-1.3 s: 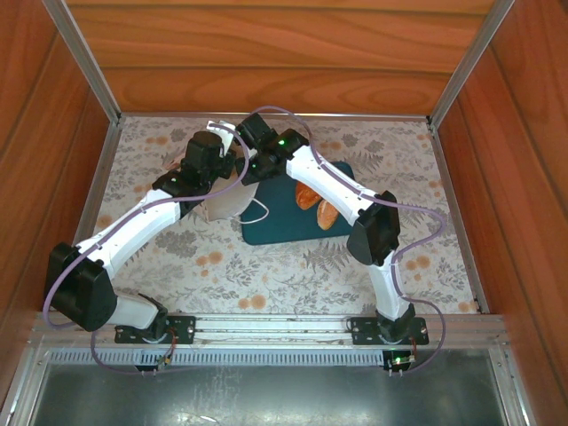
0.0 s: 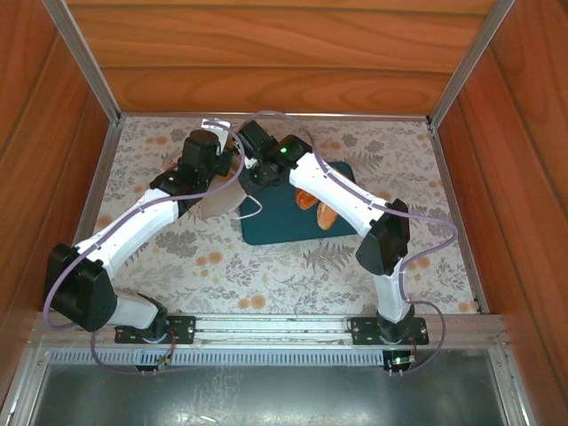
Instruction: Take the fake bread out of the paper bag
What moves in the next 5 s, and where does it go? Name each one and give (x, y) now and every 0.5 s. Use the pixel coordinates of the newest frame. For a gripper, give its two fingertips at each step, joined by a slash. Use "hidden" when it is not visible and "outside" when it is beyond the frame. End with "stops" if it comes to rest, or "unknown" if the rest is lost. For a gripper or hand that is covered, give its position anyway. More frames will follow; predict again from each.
white paper bag: (209, 178) (208, 173) (208, 169) (207, 165) (206, 163) (205, 162) (200, 162) (197, 162) stops
large oval bread roll: (218, 170) (222, 163) (227, 156) (233, 147) (248, 130) (263, 114) (279, 142) (279, 157) (274, 168) (272, 175) (271, 178)
white-tipped tongs: (236, 171) (242, 170) (249, 169) (257, 166) (273, 156) (289, 145) (294, 168) (291, 180) (287, 191) (284, 198) (283, 200)
robot's left gripper: (217, 142)/(217, 142) (213, 139)/(213, 139) (206, 137)/(206, 137) (204, 137)/(204, 137) (201, 137)/(201, 137) (196, 137)/(196, 137) (184, 133)/(185, 133) (171, 132)/(171, 132) stops
robot's right gripper: (246, 184)/(255, 180) (254, 190)/(263, 185) (260, 193)/(269, 188) (266, 189)/(275, 185) (276, 178)/(286, 175) (301, 172)/(312, 169) (312, 189)/(323, 185) (302, 201)/(311, 196) (295, 209)/(303, 203) (292, 212)/(300, 207) (291, 214)/(300, 207)

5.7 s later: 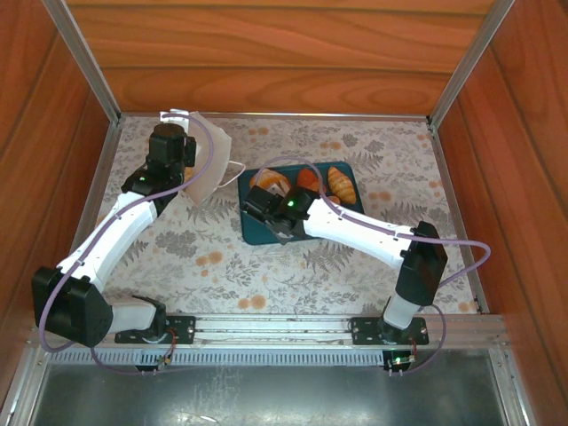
white paper bag: (194, 162) (194, 162) (194, 163) (194, 163) (195, 165) (197, 167) (205, 172) (210, 176) stops
large oval bread roll: (270, 184) (269, 189) (266, 195) (265, 197) (265, 193) (264, 197) stops
round golden bun: (182, 174) (182, 175) (182, 175) (182, 176) (182, 176) (184, 178) (191, 183) (197, 186) (203, 188) stops
white-tipped tongs: (280, 205) (278, 210) (275, 217) (273, 218) (273, 214) (273, 207) (272, 187) (266, 180) (253, 190) (246, 192) (242, 188)
robot's left gripper: (174, 133)/(174, 133) (174, 133)/(175, 133) (175, 133)/(175, 133) (175, 133)/(175, 133) (176, 133)/(176, 133) (179, 134)/(179, 134) (191, 143)/(191, 143) (212, 149)/(212, 149) (219, 148)/(219, 148) stops
robot's right gripper: (288, 223)/(298, 215) (288, 229)/(297, 221) (287, 234)/(296, 225) (287, 237)/(296, 228) (288, 229)/(296, 223) (292, 226)/(300, 220) (310, 208)/(319, 204) (275, 205)/(283, 201) (266, 214)/(275, 211) (253, 211)/(265, 207) (249, 203)/(261, 199)

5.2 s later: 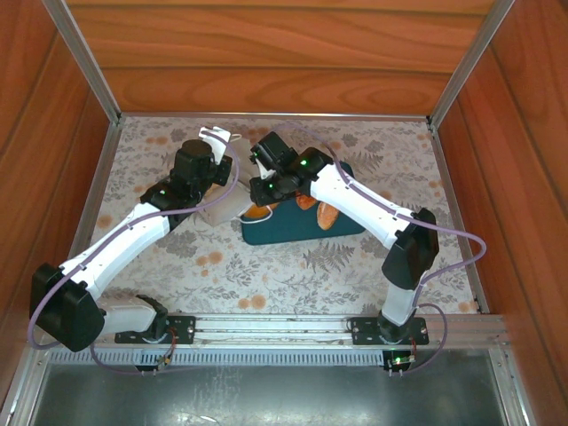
white-tipped tongs: (240, 186) (234, 187) (229, 187) (229, 185) (230, 181) (227, 183) (226, 185) stops
robot's right gripper: (252, 199)/(263, 196) (246, 202)/(258, 199) (240, 201)/(250, 198) (240, 199)/(250, 196) (242, 191)/(252, 189) (236, 194)/(247, 191) (237, 201)/(248, 198) (233, 200)/(243, 197) stops

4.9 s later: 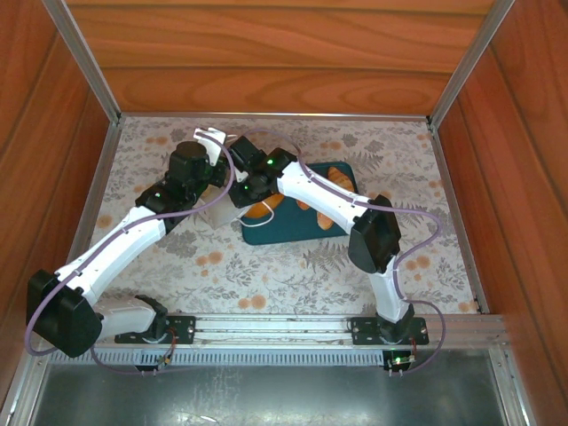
white paper bag: (209, 181) (208, 175) (206, 169) (204, 162) (201, 160) (197, 158) (196, 154) stops
round golden bun: (199, 185) (206, 175) (212, 165) (219, 154) (230, 138) (240, 121) (273, 124) (306, 128) (298, 164) (289, 200) (287, 215)
white-tipped tongs: (222, 188) (231, 182) (240, 176) (249, 170) (261, 162) (272, 154) (302, 153) (332, 153) (324, 179) (316, 204) (316, 216)
robot's left gripper: (219, 149)/(219, 149) (213, 147)/(213, 147) (199, 145)/(199, 145) (191, 145)/(191, 145) (183, 144)/(184, 144) (186, 147)/(186, 147) (187, 148)/(187, 148) (167, 129)/(167, 129) (164, 137)/(164, 137) (168, 131)/(169, 131) (166, 128)/(167, 128)
robot's right gripper: (234, 202)/(242, 199) (240, 196)/(248, 194) (253, 195)/(260, 193) (261, 190)/(268, 187) (273, 190)/(281, 187) (282, 181)/(290, 179) (290, 166)/(299, 165) (340, 181)/(350, 180) (322, 203)/(330, 202) (314, 221)/(322, 220) (320, 229)/(328, 228)

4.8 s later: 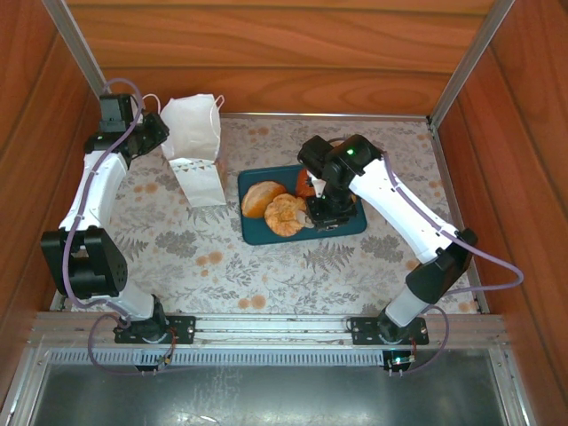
white-tipped tongs: (315, 216) (317, 216) (319, 216) (329, 203) (340, 191) (384, 193) (387, 195) (381, 197) (377, 199) stops
robot's left gripper: (167, 128)/(167, 128) (165, 129)/(169, 126) (160, 131)/(173, 122) (154, 124)/(168, 115) (150, 121)/(164, 113) (125, 139)/(144, 129) (105, 192)/(133, 174) (107, 200)/(133, 181) (102, 199)/(128, 179) (102, 199)/(129, 179) (112, 214)/(143, 198)
robot's right gripper: (319, 229)/(327, 228) (320, 229)/(328, 228) (319, 228)/(327, 227) (318, 224)/(330, 223) (334, 209)/(342, 209) (389, 207)/(398, 208) (389, 202)/(398, 204) (380, 207)/(392, 210) (378, 217)/(394, 221) (377, 214)/(407, 223) (385, 197)/(415, 209)

